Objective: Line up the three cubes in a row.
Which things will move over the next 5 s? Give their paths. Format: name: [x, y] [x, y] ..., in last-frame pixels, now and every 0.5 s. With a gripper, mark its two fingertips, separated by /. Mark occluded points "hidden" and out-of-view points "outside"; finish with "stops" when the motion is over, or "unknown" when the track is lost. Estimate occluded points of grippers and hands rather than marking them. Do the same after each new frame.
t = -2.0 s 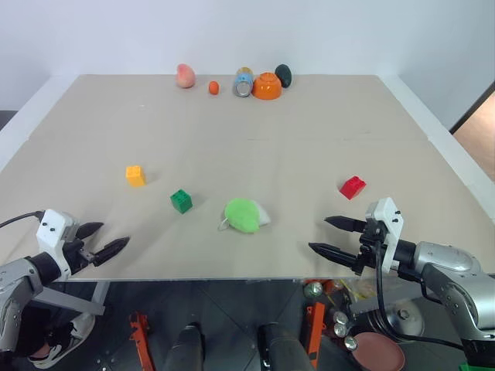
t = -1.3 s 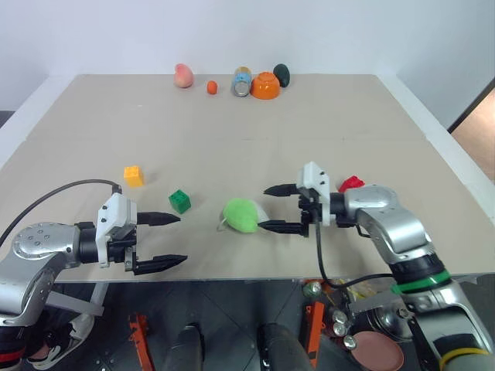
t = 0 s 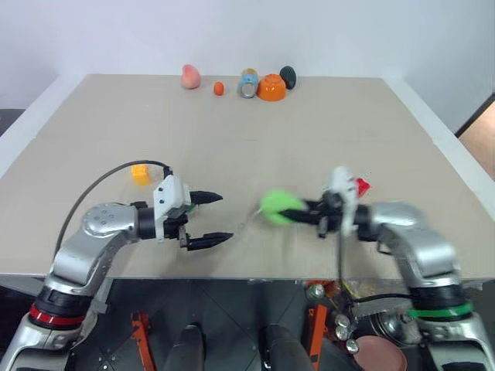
green and white plush toy: [286, 207] [399, 155] [402, 173] stops
red cube: [353, 187] [353, 187] [353, 187] [353, 187] [353, 187] [353, 187] [353, 187] [353, 187] [346, 188] [327, 195] [294, 209]
left gripper: [224, 198]/[234, 234] [251, 192]/[263, 227] [258, 197]/[271, 231] [263, 194]/[275, 228] [267, 190]/[280, 224] [270, 183]/[284, 216] [269, 181]/[284, 212] [267, 177]/[284, 207] [258, 171]/[276, 201] [238, 177]/[252, 208] [211, 196]/[220, 230]
right gripper: [283, 201]/[277, 213] [399, 153]/[387, 156] [404, 165]/[387, 165] [395, 168]/[373, 176] [386, 171]/[358, 187] [379, 174]/[350, 192] [370, 178]/[342, 193] [362, 179]/[333, 192] [352, 182]/[334, 191] [331, 189]/[319, 199] [295, 200]/[290, 215]

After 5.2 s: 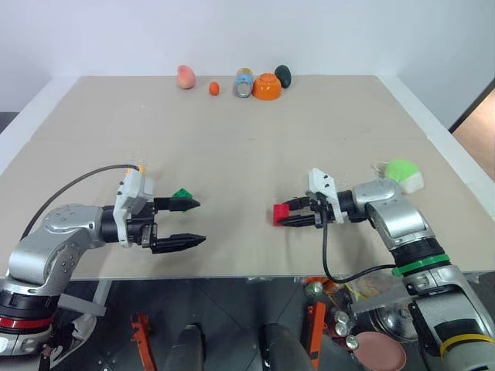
green cube: [182, 201] [182, 201] [182, 201] [182, 201] [182, 201] [182, 201] [182, 201] [182, 201] [182, 201] [203, 205] [233, 210]
left gripper: [200, 204]/[207, 238] [194, 202]/[200, 235] [191, 202]/[199, 233] [190, 202]/[198, 233] [187, 202]/[195, 233] [164, 204]/[179, 227] [141, 205]/[162, 222] [159, 201]/[179, 216] [178, 192]/[195, 205] [201, 202]/[212, 212] [232, 206]/[240, 220]
right gripper: [281, 205]/[278, 222] [289, 206]/[286, 224] [283, 203]/[281, 220] [275, 200]/[272, 217] [274, 202]/[273, 226] [274, 190]/[263, 214] [274, 179]/[253, 203] [261, 195]/[242, 224] [254, 202]/[237, 234] [282, 206]/[266, 236] [313, 209]/[299, 237]

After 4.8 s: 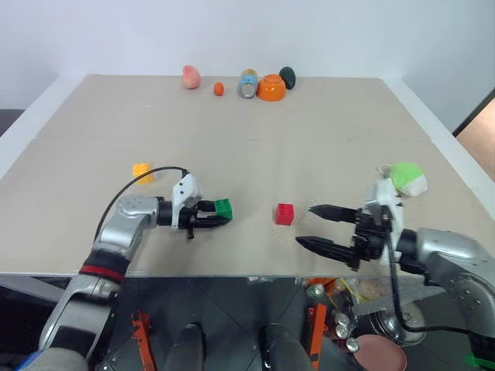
green cube: [224, 209] [248, 211] [247, 213] [247, 213] [243, 213] stops
yellow cube: [142, 174] [142, 174] [142, 174] [140, 174] [136, 175] [136, 175] [136, 175] [136, 175] [138, 175] [155, 180] [192, 195]
left gripper: [223, 206]/[231, 220] [247, 206]/[254, 222] [246, 208]/[252, 224] [242, 202]/[245, 230] [195, 200]/[201, 226] [135, 198]/[162, 202] [113, 199]/[142, 199] [121, 184]/[152, 184] [129, 177]/[154, 177] [155, 180]/[168, 184] [203, 192]/[208, 205]
right gripper: [308, 209]/[295, 238] [321, 209]/[306, 237] [317, 208]/[302, 234] [314, 200]/[299, 227] [298, 177]/[282, 205] [265, 142]/[244, 170] [251, 166]/[235, 197] [252, 177]/[236, 206] [254, 178]/[237, 206] [266, 185]/[251, 215] [295, 202]/[286, 235]

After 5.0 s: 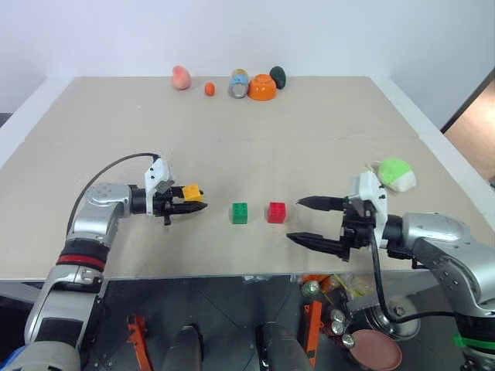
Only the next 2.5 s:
yellow cube: [192, 195] [197, 209] [197, 213] stops
left gripper: [203, 192]/[208, 205] [209, 207]/[210, 221] [209, 211]/[209, 225] [196, 208]/[196, 234] [144, 214]/[147, 238] [110, 206]/[137, 209]
right gripper: [295, 202]/[286, 235] [306, 206]/[293, 237] [306, 205]/[293, 236] [305, 195]/[291, 227] [302, 183]/[289, 213] [316, 186]/[293, 204]

